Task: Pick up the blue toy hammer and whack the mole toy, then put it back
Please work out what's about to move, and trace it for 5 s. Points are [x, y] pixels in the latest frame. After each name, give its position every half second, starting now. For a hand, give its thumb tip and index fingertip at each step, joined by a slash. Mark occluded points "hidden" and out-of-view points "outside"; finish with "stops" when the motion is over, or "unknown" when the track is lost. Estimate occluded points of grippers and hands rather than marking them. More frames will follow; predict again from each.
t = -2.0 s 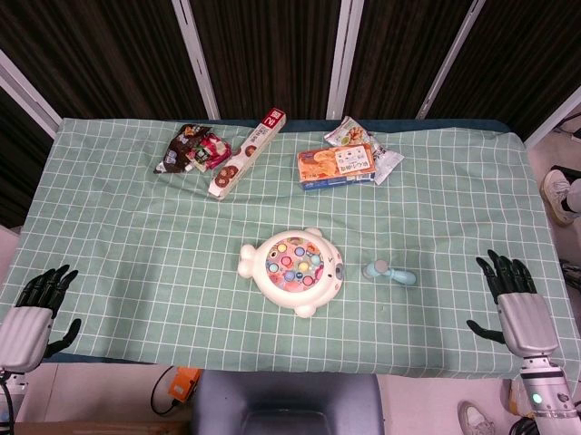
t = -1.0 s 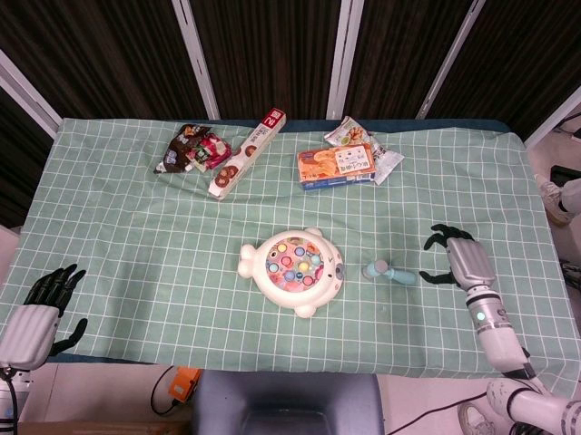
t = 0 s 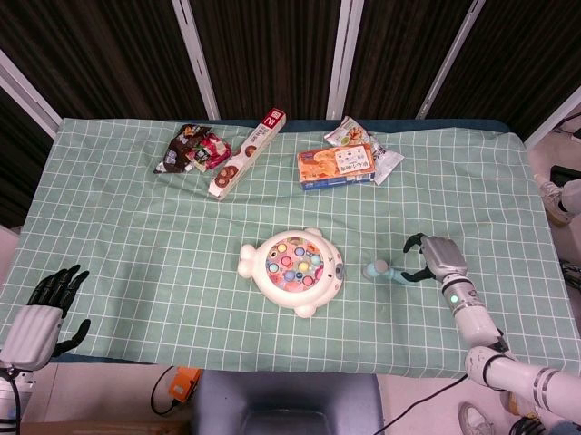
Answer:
right robot hand: [403, 274]/[405, 251] [400, 274]/[401, 254] [393, 275]/[393, 258] [390, 275]/[389, 260] [389, 277]/[388, 262] [386, 277]/[387, 262] stops

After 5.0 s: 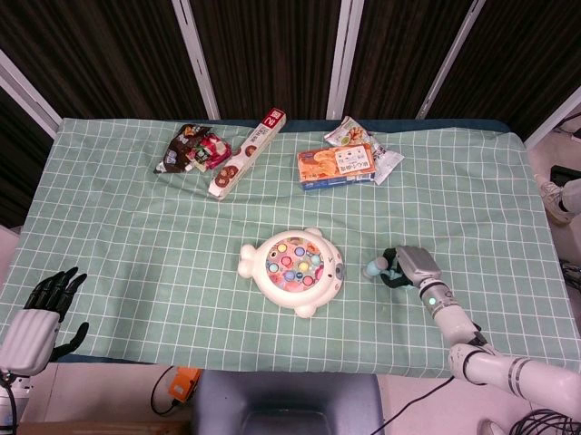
blue toy hammer: [388, 272] [387, 271] [386, 267] [389, 259] [373, 253] [338, 256] [320, 258] [314, 266] [308, 271] stops
right robot hand: [382, 275]/[386, 265] [381, 273]/[387, 264] [380, 270]/[385, 262] [382, 264]/[388, 256] [366, 258]/[373, 248] [335, 260]/[341, 249] [318, 262]/[321, 250] [311, 270]/[313, 257] [305, 275]/[306, 261] stops

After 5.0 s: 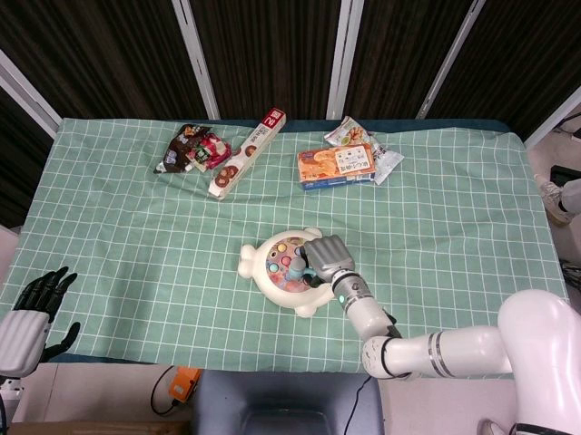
blue toy hammer: [307, 272] [313, 268] [318, 265] [325, 257] [330, 256] [330, 256] [360, 263] [394, 271] [400, 274] stops
left robot hand: [77, 324]/[75, 275] [79, 324]/[77, 275] [80, 323]/[78, 274] [79, 323]/[78, 274] [81, 323]/[80, 274] [78, 323]/[76, 275] [82, 324]/[81, 275] [86, 323]/[86, 275] [87, 323]/[88, 275] stops
right robot hand: [305, 276]/[304, 262] [311, 271]/[313, 258] [316, 268]/[318, 255] [322, 262]/[325, 249] [327, 261]/[329, 248] [327, 261]/[329, 248] [358, 266]/[363, 255] [389, 274]/[394, 264] [395, 278]/[400, 268] stops

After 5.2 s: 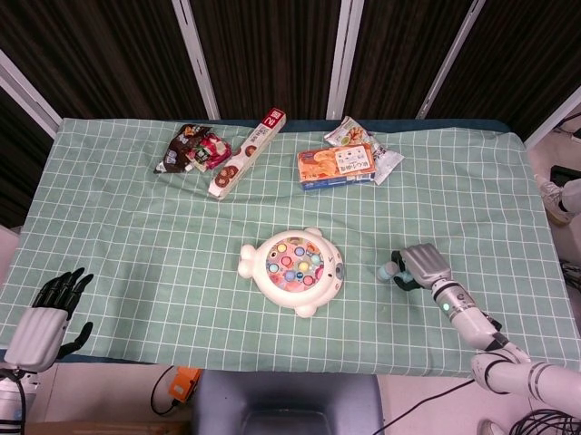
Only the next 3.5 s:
left robot hand: [91, 324]/[92, 275] [91, 324]/[94, 276] [92, 324]/[94, 276] [92, 325]/[94, 277] [91, 325]/[93, 277] [90, 325]/[92, 277] [87, 324]/[87, 275] [82, 321]/[80, 272]
right robot hand: [396, 277]/[400, 267] [398, 277]/[402, 267] [400, 277]/[402, 265] [402, 277]/[401, 262] [406, 274]/[401, 261] [413, 270]/[405, 260] [441, 285]/[441, 258] [473, 314]/[482, 256]

